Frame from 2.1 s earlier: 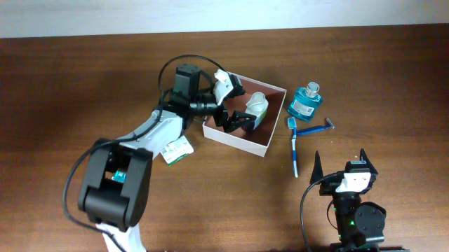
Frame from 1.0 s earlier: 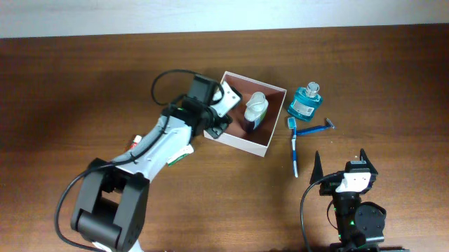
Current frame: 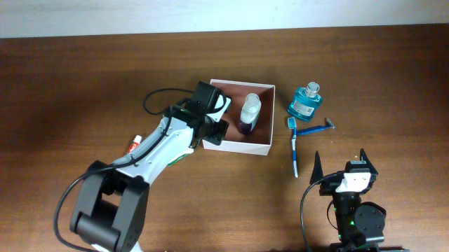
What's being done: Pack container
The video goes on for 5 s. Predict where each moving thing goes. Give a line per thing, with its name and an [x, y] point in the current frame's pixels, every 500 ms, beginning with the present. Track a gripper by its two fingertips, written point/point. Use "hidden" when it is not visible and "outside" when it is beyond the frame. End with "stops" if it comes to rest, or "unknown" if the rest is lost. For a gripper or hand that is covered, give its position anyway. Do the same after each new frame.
green and white soap packet: [177, 150] [177, 150] [177, 150] [177, 150] [177, 150] [177, 150] [176, 147] [171, 126] hidden hidden hidden
robot's left gripper: [217, 129]/[217, 129] [189, 102]/[189, 102] [132, 130]/[169, 127] [144, 134]/[177, 143] [164, 138]/[185, 160] [171, 145]/[184, 161] [172, 146]/[181, 157] [162, 113]/[175, 121] [180, 100]/[197, 102] [205, 100]/[222, 101] [212, 94]/[228, 95]

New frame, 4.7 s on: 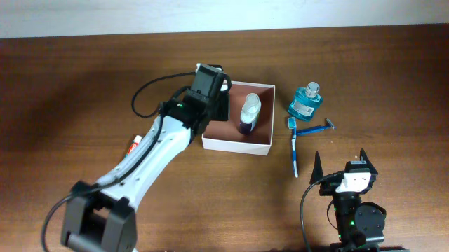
red and teal toothpaste tube: [127, 160] [127, 160] [127, 160] [127, 160] [127, 160] [127, 160] [127, 160] [127, 160] [130, 158] [132, 157] [154, 136]
robot's left gripper: [209, 100]/[225, 101] [214, 96]/[230, 97] [213, 95]/[233, 97] [169, 88]/[194, 90] [109, 116]/[143, 110] [118, 145]/[142, 139] [124, 144]/[149, 142] [126, 145]/[148, 146] [128, 151]/[143, 151] [133, 149]/[138, 149] [131, 127]/[133, 127]

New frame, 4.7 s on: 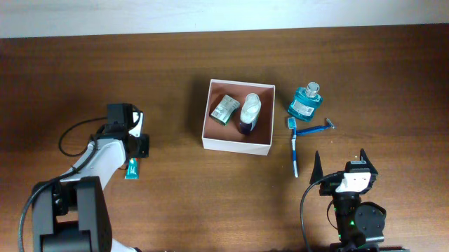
red and teal toothpaste tube: [133, 156] [167, 122] [201, 88] [226, 104] [234, 121] [234, 122] [235, 123] [234, 125] [232, 128] stops
robot's left gripper: [134, 147]/[136, 147] [137, 96]/[139, 96] [204, 78]/[206, 79] [226, 90]/[228, 91] [215, 89]/[237, 93] [214, 122]/[214, 122] [220, 132]/[220, 132] [222, 138]/[222, 138] [209, 103]/[209, 103] [97, 84]/[136, 74] [77, 95]/[115, 82]

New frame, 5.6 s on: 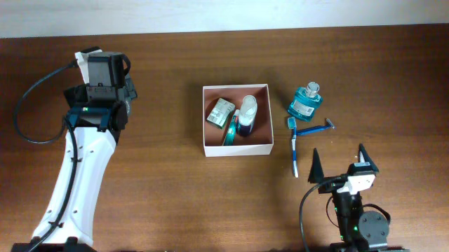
teal mouthwash bottle: [305, 102] [305, 102] [305, 102] [305, 102] [305, 102] [306, 102] [308, 95] [312, 82] [272, 90] [250, 108] [240, 127]
robot's right gripper: [316, 150]/[354, 147] [307, 151]/[343, 144] [322, 85]/[364, 83] [305, 81]/[337, 81] [298, 87]/[322, 87] [305, 87]/[316, 87] [308, 85]/[313, 85] [319, 67]/[325, 66] [272, 70]/[278, 68] [228, 96]/[233, 92] [225, 109]/[230, 106]

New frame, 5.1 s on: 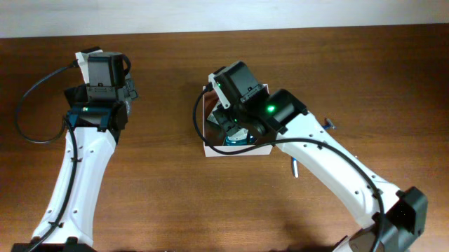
teal mouthwash bottle: [237, 132] [228, 133] [221, 133] [219, 134] [218, 135] [217, 137] stops
robot's right gripper: [225, 112]/[230, 108] [219, 116]/[224, 113] [212, 121]/[218, 117] [209, 124]/[220, 116] [207, 125]/[222, 115] [205, 117]/[227, 101] [228, 103]/[254, 88] [329, 98]/[366, 101] [307, 126]/[327, 129] [300, 132]/[307, 132] [296, 138]/[299, 138]

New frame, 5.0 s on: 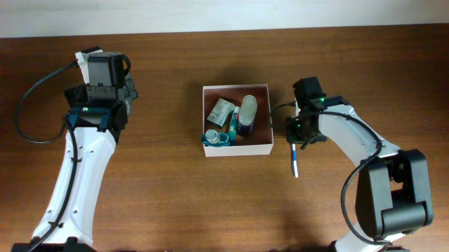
blue and white toothbrush: [294, 146] [290, 146] [288, 146] [288, 146] [288, 146] [288, 146] [288, 146] [291, 147] [295, 148] [300, 148] [304, 116]
robot's right gripper: [296, 138]/[299, 138] [291, 146]/[299, 146] [292, 151]/[300, 151] [286, 139]/[294, 139] [282, 139]/[291, 140] [282, 140]/[292, 140] [285, 141]/[288, 142] [288, 143]/[290, 143] [294, 144]/[296, 144] [298, 141]/[298, 141] [296, 105]/[296, 105]

